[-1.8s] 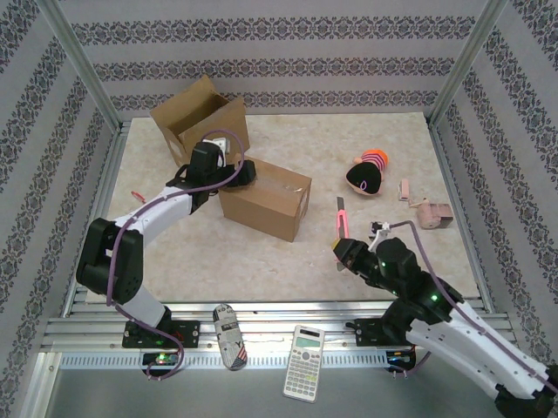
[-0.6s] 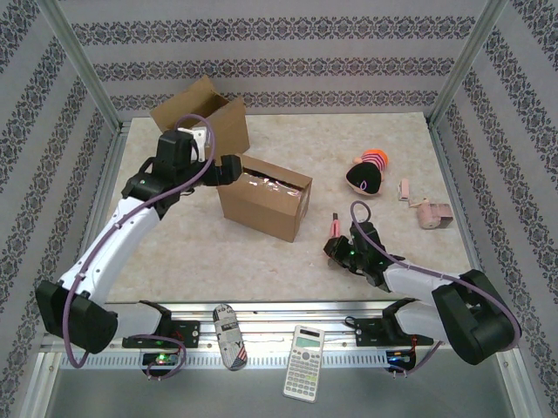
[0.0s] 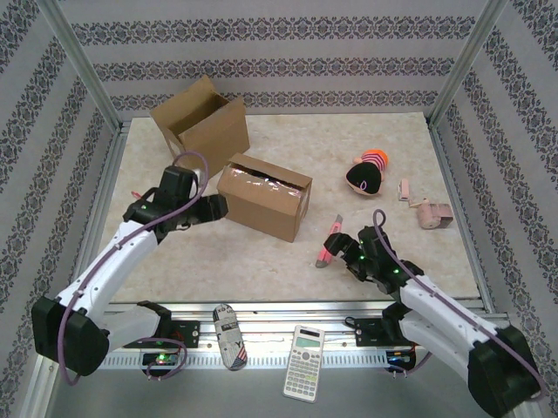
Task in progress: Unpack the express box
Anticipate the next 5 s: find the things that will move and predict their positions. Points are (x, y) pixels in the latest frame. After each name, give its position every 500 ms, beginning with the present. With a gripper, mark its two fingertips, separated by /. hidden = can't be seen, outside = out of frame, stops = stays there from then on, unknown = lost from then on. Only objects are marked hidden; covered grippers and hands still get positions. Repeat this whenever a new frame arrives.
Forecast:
taped cardboard express box: (265, 198) (269, 195) (270, 194) (269, 195) (269, 196) (269, 197) (269, 198) (269, 198) (268, 198) (269, 201) (271, 208)
robot's left gripper: (205, 210)/(224, 206) (220, 224)/(227, 221) (228, 198)/(233, 196) (208, 194)/(224, 188) (219, 170)/(249, 163) (226, 178)/(258, 174) (228, 179)/(260, 176) (232, 176)/(263, 170) (229, 181)/(257, 177) (230, 176)/(238, 175) (239, 181)/(239, 181)
robot's right gripper: (328, 243)/(346, 261) (317, 173)/(343, 183) (291, 159)/(313, 169) (286, 170)/(306, 182) (283, 176)/(306, 186) (279, 178)/(301, 187) (278, 178)/(301, 187) (278, 179)/(301, 188) (278, 181)/(300, 190) (276, 182)/(298, 191) (265, 183)/(294, 182)

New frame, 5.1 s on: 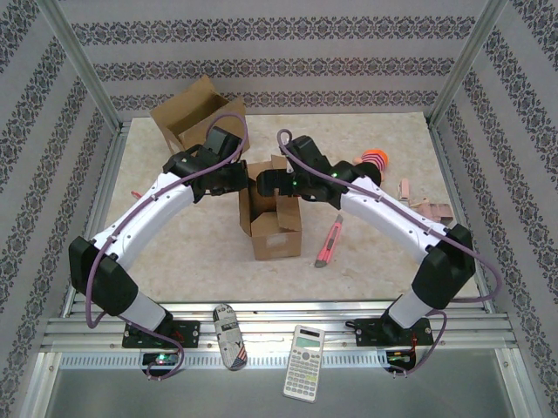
robot's left gripper: (241, 181)/(241, 181) (242, 180)/(242, 180) (240, 180)/(240, 180) (240, 182)/(240, 182) (235, 176)/(250, 175) (239, 128)/(267, 140) (242, 170)/(265, 197) (232, 154)/(253, 177) (240, 168)/(240, 168) (231, 166)/(232, 167) (235, 179)/(236, 179)
robot's right gripper: (264, 184)/(295, 182) (279, 197)/(312, 192) (291, 194)/(317, 190) (298, 191)/(308, 190) (300, 189)/(300, 188) (291, 184)/(291, 184) (285, 175)/(286, 176) (284, 178)/(285, 178) (285, 179)/(285, 180) (286, 181)/(298, 181) (289, 210)/(311, 191)

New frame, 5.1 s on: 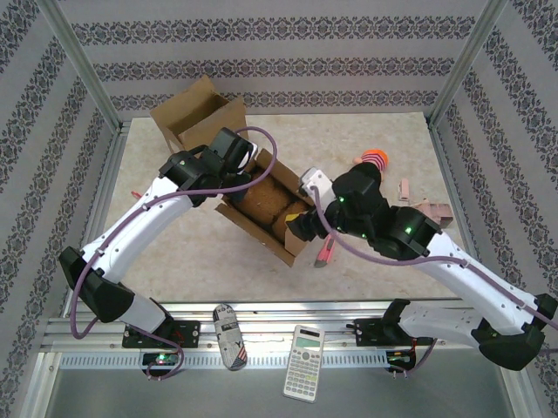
taped cardboard express box: (269, 206) (276, 206) (280, 200) (274, 200) (269, 200) (264, 199) (264, 196) (262, 196) (243, 192) (239, 185) (239, 185)
brown teddy bear: (268, 203) (270, 205) (274, 203) (271, 201) (267, 198) (262, 195) (280, 172) (302, 150) (350, 118) (327, 156) (320, 159)
robot's left gripper: (237, 180)/(237, 180) (240, 183)/(240, 183) (241, 183)/(241, 183) (237, 183)/(237, 183) (231, 181)/(231, 181) (226, 181)/(226, 181) (226, 181)/(227, 181) (219, 185)/(219, 185) (199, 186)/(200, 186) (191, 186)/(198, 185) (182, 176)/(214, 167)
robot's right gripper: (289, 216)/(310, 194) (269, 220)/(285, 200) (261, 214)/(280, 192) (259, 208)/(269, 197) (266, 202)/(267, 202) (268, 199)/(268, 198) (279, 182)/(280, 182) (311, 148)/(311, 147) (359, 111)/(359, 111) (336, 144)/(336, 144) (325, 148)/(326, 149)

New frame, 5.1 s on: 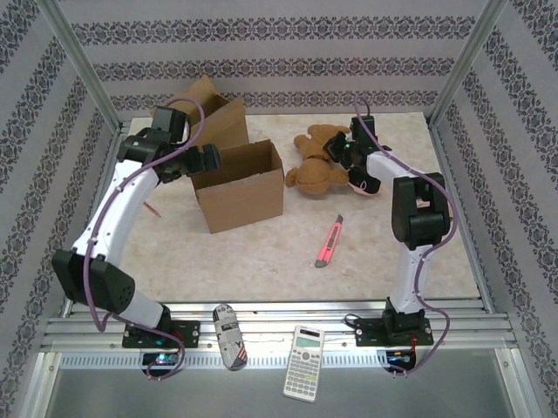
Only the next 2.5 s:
robot's left gripper: (181, 172)/(213, 163) (175, 169)/(207, 161) (169, 171)/(202, 165) (144, 184)/(175, 173) (148, 208)/(178, 200) (164, 199)/(193, 199)
robot's right gripper: (326, 148)/(326, 148) (320, 142)/(331, 155) (324, 129)/(341, 148) (347, 139)/(371, 152) (365, 196)/(396, 199) (364, 199)/(393, 201)

